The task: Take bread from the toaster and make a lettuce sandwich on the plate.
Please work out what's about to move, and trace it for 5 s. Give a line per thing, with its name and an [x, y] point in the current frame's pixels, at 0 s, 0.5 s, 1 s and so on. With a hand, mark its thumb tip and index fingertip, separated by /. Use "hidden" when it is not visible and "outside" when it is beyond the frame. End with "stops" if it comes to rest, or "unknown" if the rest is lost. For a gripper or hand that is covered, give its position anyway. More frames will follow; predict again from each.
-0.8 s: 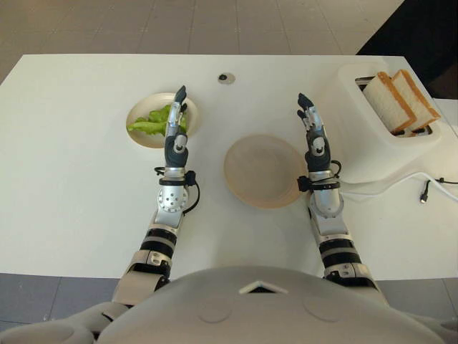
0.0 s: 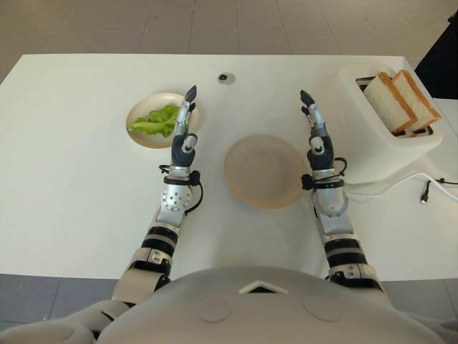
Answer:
white bread slice: [413, 102] [421, 82] [430, 62] [411, 66] [351, 107] [291, 148] [255, 173] stops
white bread slice: [389, 103] [389, 103] [389, 103] [390, 103] [391, 102] [392, 101] [393, 101] [393, 101] [393, 101] [393, 101] [406, 91]
green lettuce leaf: [157, 122] [157, 122] [157, 122] [157, 122] [157, 122] [157, 122] [160, 118] [167, 110] [258, 162] stops
left robot hand: [192, 138]/[195, 87] [198, 141]/[199, 88] [203, 144]/[202, 88] [201, 145]/[197, 91] [188, 142]/[177, 98] [176, 138]/[157, 104] [166, 134]/[147, 101] [160, 127]/[152, 86] [242, 166]/[251, 134] [251, 187]/[251, 140] [233, 167]/[225, 111]
right robot hand: [315, 140]/[302, 91] outside outside outside outside outside [282, 160]/[279, 138] [298, 148]/[283, 103] outside [415, 121]/[438, 86] [421, 99]/[443, 78]

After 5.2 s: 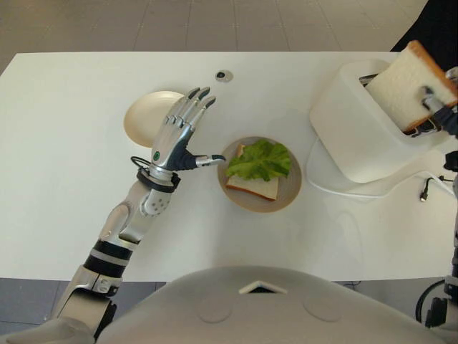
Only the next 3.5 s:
white bread slice: [255, 173] [255, 173] [250, 173] [238, 171] [238, 171] [242, 133] [244, 127] [244, 127]
white bread slice: [411, 87] [268, 141] [260, 163] [248, 163] [247, 160] [252, 123] [252, 116] [252, 116]
green lettuce leaf: [259, 161] [259, 161] [250, 161] [237, 160] [237, 160] [242, 124] [242, 118] [242, 118]
round tan plate: [260, 175] [260, 175] [253, 175] [240, 173] [240, 173] [246, 133] [246, 126] [246, 126]
left robot hand: [225, 158]/[215, 99] [195, 158]/[179, 79] [254, 226]/[273, 184] [245, 214]/[258, 180] [221, 206]/[229, 196] [238, 181]/[243, 170] [208, 149]/[209, 105] [188, 140]/[193, 86]
right robot hand: [423, 90]/[445, 75] [282, 130]/[289, 114] [270, 151]/[277, 140] [314, 124]/[315, 82] [262, 224]/[257, 217] [260, 171]/[255, 159] [308, 138]/[297, 97] [308, 139]/[306, 99]

